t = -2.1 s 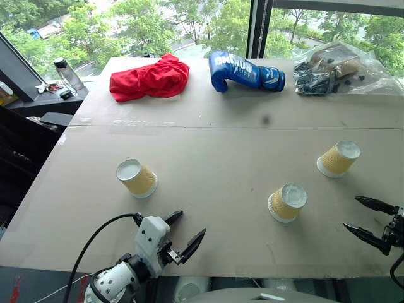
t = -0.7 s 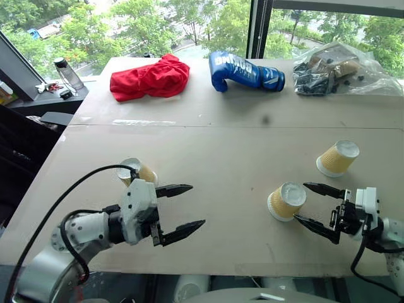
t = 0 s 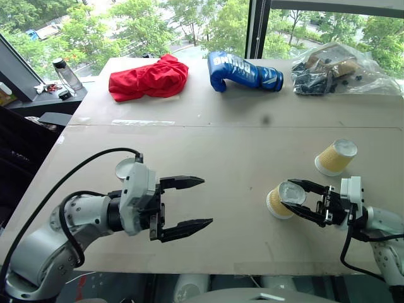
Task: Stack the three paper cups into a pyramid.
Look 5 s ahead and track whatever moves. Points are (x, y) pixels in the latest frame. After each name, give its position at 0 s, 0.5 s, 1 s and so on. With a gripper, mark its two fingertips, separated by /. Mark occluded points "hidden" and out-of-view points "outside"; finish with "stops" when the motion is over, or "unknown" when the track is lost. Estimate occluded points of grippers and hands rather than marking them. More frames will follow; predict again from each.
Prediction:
yellow paper cup: (285, 200) (264, 165) (239, 140) stops
yellow paper cup: (338, 159) (331, 155) (331, 155) (331, 155) (331, 155) (326, 152) (305, 145) (268, 141) (262, 140) stops
left gripper: (205, 181)/(213, 220) (199, 166)/(214, 198) (193, 154)/(214, 171) (216, 148)/(235, 171) (232, 146)/(247, 175) (232, 150)/(246, 178) (224, 149)/(239, 175) (206, 146)/(227, 167) (203, 148)/(224, 168) (183, 156)/(210, 172) (112, 161)/(153, 160)
right gripper: (288, 180)/(281, 202) (267, 146)/(257, 165) (241, 121)/(227, 134) (290, 117)/(265, 135) (338, 127)/(307, 137) (347, 137)/(317, 140) (322, 133)/(298, 139) (279, 127)/(260, 138) (275, 124)/(252, 139) (286, 132)/(267, 155) (278, 163)/(275, 201)

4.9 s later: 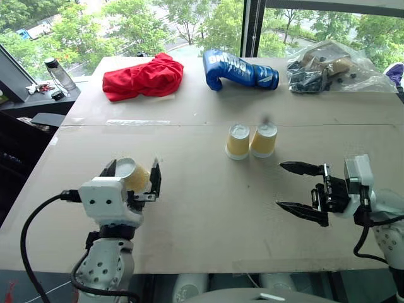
yellow paper cup: (132, 177) (133, 176) (131, 176) (128, 175) (127, 173) (126, 170) (127, 169) (128, 161) (168, 124) (241, 101) (262, 111)
left gripper: (116, 159)/(157, 158) (98, 170)/(138, 167) (105, 165)/(136, 162) (111, 160)/(133, 156) (110, 158)/(131, 153) (90, 164)/(125, 157) (100, 158)/(129, 153) (107, 146)/(132, 144) (157, 104)/(177, 110) (244, 75)/(255, 91) (268, 85)/(279, 104)
right gripper: (279, 164)/(276, 202) (275, 157)/(271, 197) (273, 158)/(270, 199) (272, 160)/(268, 200) (271, 160)/(268, 201) (271, 160)/(268, 201) (270, 160)/(267, 201) (270, 160)/(266, 200) (285, 150)/(276, 185) (311, 138)/(294, 165) (320, 138)/(298, 162)

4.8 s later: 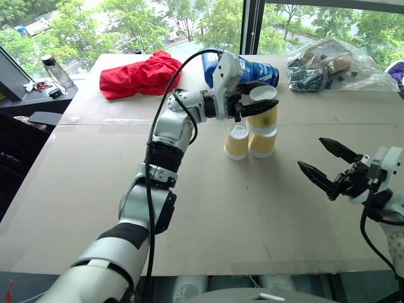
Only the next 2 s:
left gripper: (269, 83)/(279, 101) (268, 86)/(278, 108) (260, 66)/(272, 93) (225, 61)/(240, 91) (186, 172)/(204, 189)
right gripper: (319, 138)/(297, 162) (321, 137)/(300, 162) (319, 138)/(299, 163) (315, 146)/(297, 170) (317, 169)/(300, 193)

